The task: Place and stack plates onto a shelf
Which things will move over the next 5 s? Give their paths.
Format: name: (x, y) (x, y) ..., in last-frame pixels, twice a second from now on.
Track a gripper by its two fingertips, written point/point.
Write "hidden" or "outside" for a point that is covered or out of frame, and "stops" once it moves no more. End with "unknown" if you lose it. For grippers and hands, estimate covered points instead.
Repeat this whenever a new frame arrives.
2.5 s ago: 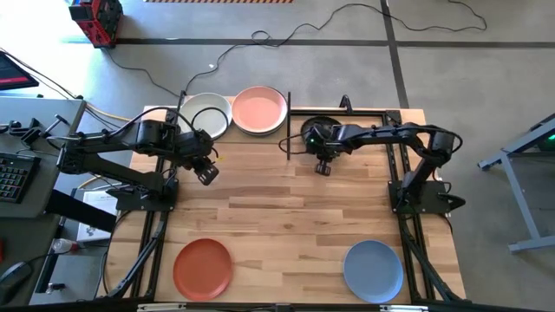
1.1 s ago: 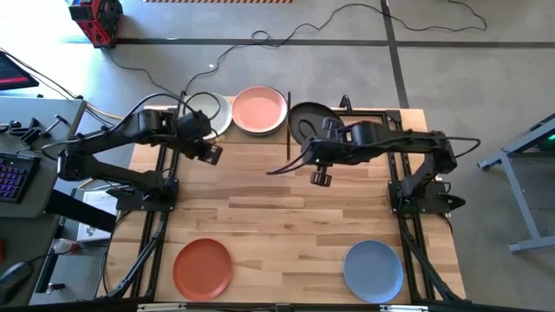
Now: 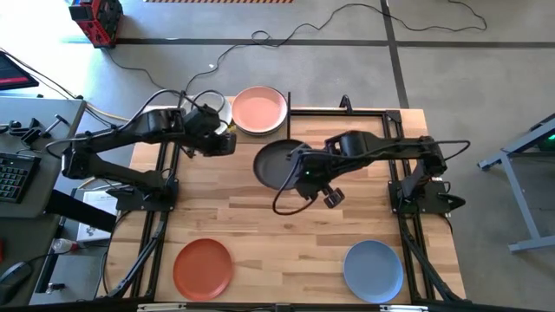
black plate: (282, 165) (279, 164) (279, 165) (279, 164) (278, 163) (276, 161) (275, 158) (268, 162) (254, 150) (237, 124) (223, 102)
robot's left gripper: (228, 152)/(232, 152) (247, 154)/(250, 154) (248, 154)/(251, 154) (251, 152)/(254, 152) (251, 154)/(254, 154) (252, 154)/(254, 154) (253, 153)/(253, 153) (252, 150)/(252, 150) (238, 139)/(238, 139) (221, 114)/(221, 114) (194, 106)/(194, 105)
robot's right gripper: (303, 183)/(303, 183) (301, 184)/(301, 184) (301, 184)/(301, 184) (302, 184)/(302, 184) (299, 180)/(299, 180) (296, 180)/(296, 180) (294, 178)/(294, 178) (296, 179)/(293, 171) (295, 175)/(295, 166) (301, 151)/(300, 143) (307, 135)/(306, 127)

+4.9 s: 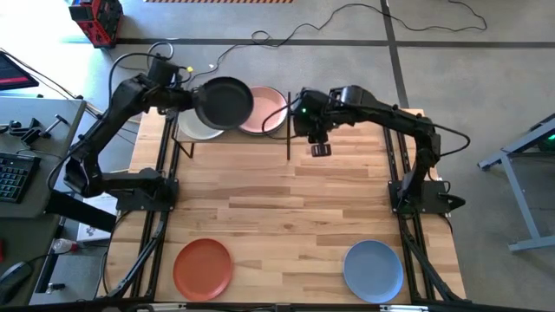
black plate: (224, 103) (220, 97) (223, 100) (214, 107) (205, 114) stops
robot's left gripper: (198, 104)/(199, 104) (195, 101)/(195, 101) (196, 107)/(196, 106) (171, 122)/(171, 121) (177, 123)/(178, 123) (179, 122)/(179, 122) (177, 123)/(180, 121) (181, 129)/(185, 127) (174, 133)/(178, 131) stops

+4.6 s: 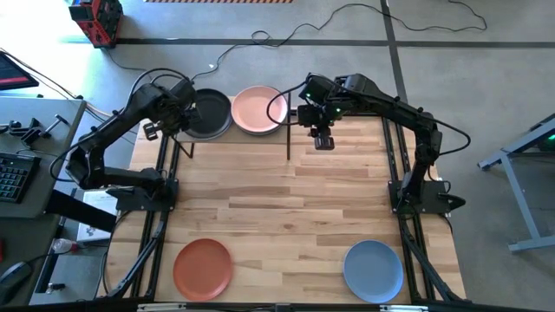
blue plate: (373, 271) (373, 271) (373, 271) (373, 271) (373, 271) (373, 271) (373, 271) (373, 271) (374, 270) (367, 255) (341, 220)
robot's left gripper: (177, 132)/(181, 131) (174, 132)/(178, 131) (187, 150)/(191, 150) (194, 168)/(197, 170) (221, 163)/(224, 165) (240, 159)/(242, 161) (242, 163)/(244, 165) (242, 163)/(244, 165) (242, 163)/(244, 165) (241, 170)/(243, 172) (240, 176)/(242, 178)
robot's right gripper: (309, 135)/(308, 127) (307, 135)/(307, 128) (321, 177)/(322, 170) (319, 218)/(324, 212) (332, 244)/(338, 240) (341, 264)/(348, 262) (340, 267)/(348, 266) (341, 267)/(349, 266) (345, 267)/(347, 267) (342, 261)/(342, 261) (325, 230)/(325, 230)

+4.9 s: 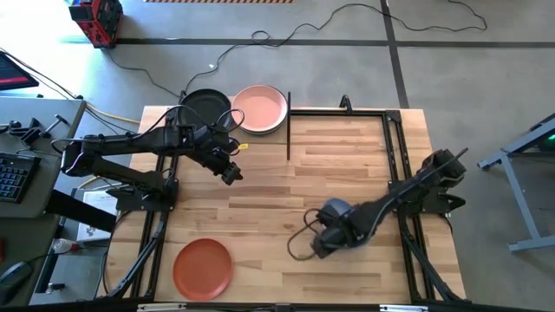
blue plate: (344, 224) (327, 204) (310, 184) (289, 180) (286, 186) (286, 187) (285, 186) (284, 182) (282, 178) (278, 172) (272, 163)
robot's left gripper: (240, 176)/(242, 178) (240, 176)/(242, 178) (240, 177)/(243, 177) (241, 177)/(244, 177) (245, 174)/(247, 174) (252, 177)/(255, 176) (257, 178)/(260, 178) (257, 178)/(260, 178) (258, 177)/(259, 177) (258, 178)/(259, 178) (258, 171)/(259, 171)
robot's right gripper: (328, 236)/(328, 236) (320, 211)/(320, 211) (319, 204)/(319, 204) (312, 199)/(312, 199) (313, 202)/(313, 202) (312, 204)/(312, 204) (313, 203)/(313, 203) (307, 195)/(307, 195) (309, 192)/(309, 192) (311, 191)/(307, 188) (319, 189)/(314, 182)

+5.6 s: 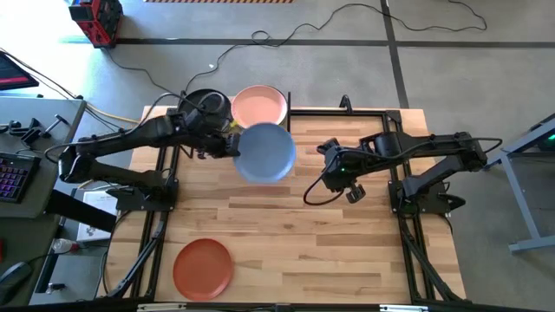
blue plate: (265, 153) (228, 113) (203, 98) (203, 106) (204, 110) (206, 111) stops
robot's left gripper: (240, 155)/(240, 155) (207, 126)/(207, 126) (183, 114)/(184, 114) (178, 124)/(178, 123) (183, 125)/(183, 124) (184, 125)/(185, 125) (184, 128)/(188, 126) (181, 132)/(185, 130) (173, 134)/(177, 132) (170, 130)/(174, 128) (174, 128)/(178, 126)

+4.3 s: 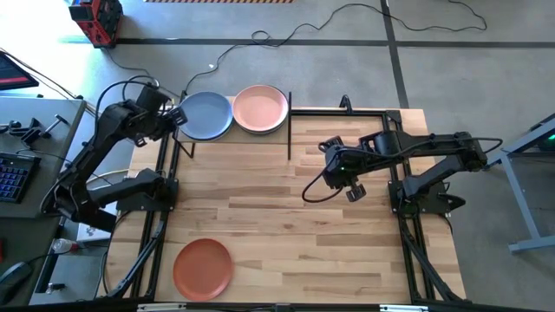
robot's left gripper: (169, 131)/(174, 129) (172, 129)/(176, 127) (178, 129)/(183, 128) (179, 130)/(183, 129) (197, 157)/(201, 157) (201, 183)/(204, 186) (206, 207)/(207, 211) (207, 226)/(207, 231) (207, 238)/(207, 243) stops
robot's right gripper: (329, 178)/(326, 170) (329, 178)/(326, 171) (329, 178)/(325, 171) (328, 178)/(324, 170) (324, 180)/(321, 172) (320, 189)/(319, 181) (318, 200)/(319, 192) (317, 201)/(318, 193) (312, 203)/(313, 195) (306, 214)/(307, 206) (304, 216)/(305, 208)

